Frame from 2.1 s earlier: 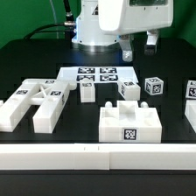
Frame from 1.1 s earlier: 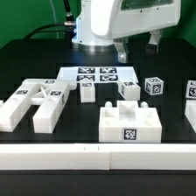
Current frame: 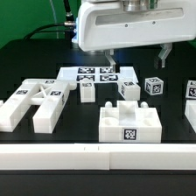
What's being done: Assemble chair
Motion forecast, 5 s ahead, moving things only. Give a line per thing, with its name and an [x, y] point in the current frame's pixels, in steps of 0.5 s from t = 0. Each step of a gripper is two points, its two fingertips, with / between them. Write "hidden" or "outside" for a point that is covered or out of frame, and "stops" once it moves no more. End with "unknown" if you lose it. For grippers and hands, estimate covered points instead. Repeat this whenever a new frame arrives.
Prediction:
white chair seat: [130, 122] [130, 122] [130, 122] [130, 122] [129, 122] [127, 122] [127, 123] [137, 124] [160, 129] [162, 132] [159, 132]
gripper: [119, 72]/[155, 68] [124, 96]/[160, 91] [125, 99]/[162, 96] [129, 113]/[166, 110] [131, 121]/[167, 117] [145, 120]/[154, 119] [149, 119]/[151, 119] [159, 120]/[161, 120] [186, 127]/[188, 127] [188, 129]/[190, 129] [182, 133]/[189, 132]

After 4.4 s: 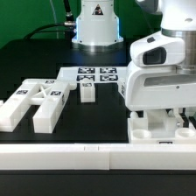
white chair seat: [163, 132] [160, 132] [156, 131] stops
gripper: [187, 129]/[189, 129] [186, 132]/[191, 132] [154, 122]/[186, 120] [145, 95]/[182, 92] [138, 91]/[173, 88] [121, 85]/[154, 82] [116, 79]/[148, 80] [113, 79]/[144, 79] [116, 87]/[146, 85] [117, 94]/[146, 92] [122, 95]/[142, 93]

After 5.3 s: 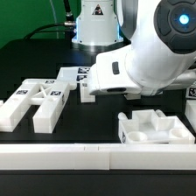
white threaded chair leg: [130, 88] [133, 81] [137, 73] [144, 67] [149, 62] [152, 61] [156, 70] [167, 80] [175, 88] [184, 95] [186, 99]
gripper: [126, 93]/[139, 92] [131, 73]/[146, 72] [132, 77]/[146, 76] [139, 62]/[155, 61] [141, 68]/[158, 66] [146, 55]/[164, 54] [153, 55]/[172, 54] [158, 67]/[177, 66] [169, 74]/[188, 73] [178, 80]/outside [180, 84]/outside

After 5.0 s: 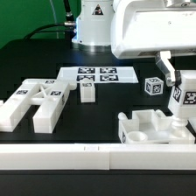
white chair seat: [155, 131] [154, 131] [154, 130] [155, 130] [155, 130] [155, 130] [155, 130] [155, 130] [155, 130] [157, 130] [163, 130]
white threaded chair leg: [186, 99] [186, 104] [186, 110] [187, 111] [185, 111] [185, 111] [185, 111] [185, 111] [185, 111] [186, 111] [190, 111]
gripper: [180, 84]/outside [180, 89]/outside [181, 96]/outside [183, 98]/outside [171, 99]/outside [166, 87]/outside [168, 90]/outside [173, 98]/outside [166, 103]/outside [176, 102]/[194, 98] [178, 101]/outside

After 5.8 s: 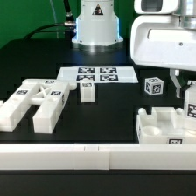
gripper: [188, 98]/outside [181, 97]/outside [175, 100]/outside [180, 104]/outside [191, 103]/outside [192, 102]/outside [189, 101]/outside [188, 100]/outside [188, 100]/outside [184, 95]/outside [180, 96]/outside

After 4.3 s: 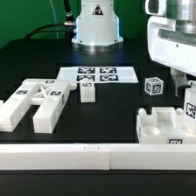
gripper: [189, 100]/outside [183, 94]/outside [180, 97]/outside [182, 100]/outside [194, 100]/outside [193, 100]/outside [189, 99]/outside [187, 99]/outside [188, 99]/outside [179, 97]/outside [175, 100]/outside

